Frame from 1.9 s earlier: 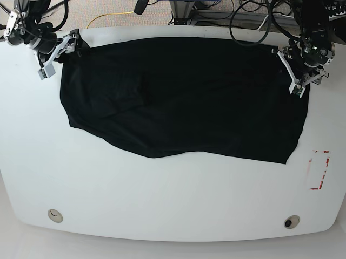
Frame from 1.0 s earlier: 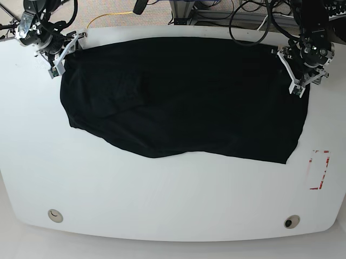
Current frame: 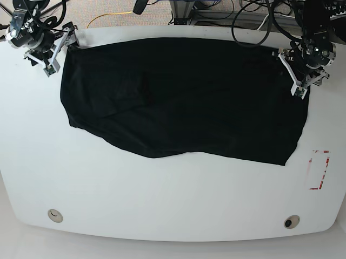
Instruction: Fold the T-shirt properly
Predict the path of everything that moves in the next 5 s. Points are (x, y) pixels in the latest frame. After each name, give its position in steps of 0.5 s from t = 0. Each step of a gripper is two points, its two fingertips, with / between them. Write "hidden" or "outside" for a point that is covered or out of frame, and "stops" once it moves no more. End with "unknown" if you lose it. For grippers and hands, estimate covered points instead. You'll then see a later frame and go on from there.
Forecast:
black T-shirt: (188, 97) (188, 97) (188, 97) (187, 94) (186, 92) stops
robot's left gripper: (298, 82)/(279, 74) (298, 82)/(279, 74) (298, 82)/(279, 74) (299, 82)/(280, 74) (299, 82)/(280, 74) (302, 85)/(282, 77) (322, 115)/(301, 111) (334, 142)/(312, 144) (302, 148)/(283, 152) (300, 146)/(280, 151) (308, 145)/(287, 148)
robot's right gripper: (74, 49)/(55, 58) (76, 55)/(66, 59) (72, 56)/(71, 56) (65, 47)/(65, 47) (63, 39)/(54, 43) (56, 46)/(31, 57) (60, 81)/(34, 88) (70, 96)/(45, 101) (72, 98)/(47, 102) (71, 101)/(45, 105) (71, 105)/(46, 109)

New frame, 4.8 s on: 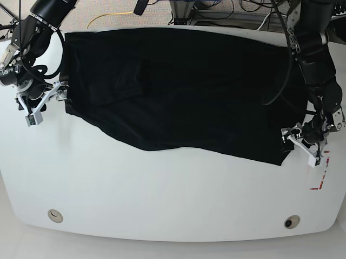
black T-shirt: (187, 90) (187, 90) (187, 90) (188, 90) (189, 89) (188, 90) (183, 92) (182, 94) stops
robot's left gripper: (302, 150)/(281, 153) (297, 147)/(277, 150) (278, 150)/(275, 150) (278, 142)/(278, 142) (281, 143)/(280, 143) (284, 141)/(283, 141) (285, 135)/(285, 135) stops
robot's right gripper: (71, 106)/(46, 110) (71, 106)/(46, 109) (70, 122)/(51, 118) (96, 142)/(80, 139) (122, 142)/(113, 142) (114, 145)/(114, 145) (89, 160)/(88, 160) (82, 174)/(76, 172) (81, 163)/(66, 159) (93, 152)/(78, 148) (109, 161)/(99, 158)

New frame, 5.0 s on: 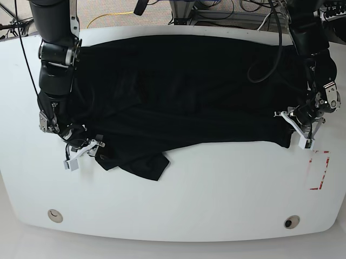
black T-shirt: (181, 96) (178, 105) (175, 114) (172, 119) (168, 111) (165, 102) (163, 100) (163, 99) (162, 99) (156, 100) (155, 96)
robot's left gripper: (286, 136)/(286, 136) (288, 146)/(287, 145) (301, 168)/(300, 167) (301, 164)/(301, 163) (304, 144)/(303, 144) (307, 124)/(307, 124) (312, 120)/(311, 120) (303, 149)/(302, 149) (261, 134)/(260, 134) (273, 111)/(272, 111) (272, 106)/(271, 106)
robot's right gripper: (109, 161)/(99, 158) (97, 160)/(96, 160) (80, 178)/(80, 178) (69, 162)/(69, 162) (72, 131)/(72, 131) (62, 108)/(61, 108) (65, 96)/(62, 96) (50, 94)/(32, 95) (87, 108)/(77, 110) (70, 96)/(66, 96) (56, 97)/(52, 97)

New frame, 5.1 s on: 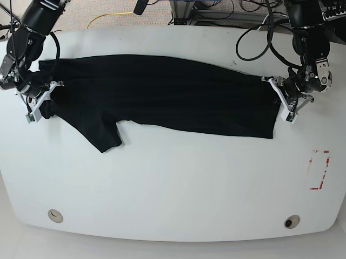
black T-shirt: (156, 96) (165, 92) (174, 86) (178, 84) (176, 85) (176, 76) (175, 69) (174, 67) (175, 67) stops
robot's left gripper: (273, 104)/(272, 104) (285, 89)/(284, 88) (292, 74)/(292, 74) (294, 73)/(293, 72) (294, 73)/(293, 73) (293, 73)/(292, 73) (293, 73)/(292, 73) (293, 73)/(292, 73) (294, 75)/(293, 75) (296, 78)/(296, 77) (296, 78)/(296, 77)
robot's right gripper: (57, 99)/(53, 100) (81, 130)/(60, 133) (114, 134)/(97, 137) (137, 134)/(121, 137) (122, 145)/(121, 145) (84, 117)/(83, 117) (86, 98)/(85, 98) (80, 78)/(78, 78) (66, 64)/(52, 64) (83, 79)/(70, 82) (89, 67)/(87, 67)

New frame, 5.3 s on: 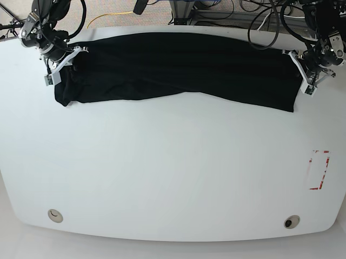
robot's left gripper: (296, 78)/(296, 77) (296, 78)/(296, 77) (296, 78)/(296, 77) (296, 78)/(296, 77) (296, 80)/(296, 80) (296, 80)/(296, 80) (296, 81)/(296, 80) (306, 99)/(294, 95) (321, 95)/(309, 95) (305, 87)/(293, 86) (290, 87)/(279, 86)
robot's right gripper: (81, 71)/(79, 71) (65, 89)/(62, 89) (87, 106)/(85, 106) (58, 94)/(56, 94) (50, 92)/(48, 92) (89, 100)/(87, 100) (112, 75)/(110, 75) stops

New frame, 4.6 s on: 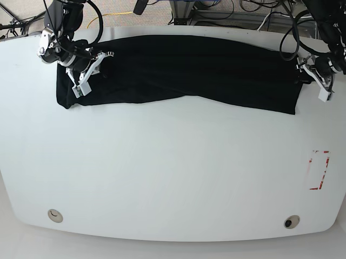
black T-shirt: (179, 72) (179, 72) (179, 72) (160, 72) (150, 72) (148, 73) (150, 74) (151, 74) (152, 75) stops
robot's left gripper: (302, 85)/(290, 84) (284, 85)/(279, 84) (282, 87)/(281, 86) (226, 96)/(224, 94) (196, 83)/(194, 78) (178, 97)/(170, 80) (215, 122)/(203, 108) (229, 90)/(224, 85) (229, 77)/(224, 72) (234, 85)/(230, 81) (235, 87)/(231, 82)
robot's right gripper: (111, 77)/(109, 77) (111, 77)/(109, 77) (112, 77)/(110, 78) (112, 77)/(109, 78) (112, 79)/(109, 79) (111, 79)/(109, 79) (111, 81)/(109, 81) (124, 96)/(105, 102) (68, 111)/(52, 107) (56, 103)/(43, 96) (92, 90)/(76, 88)

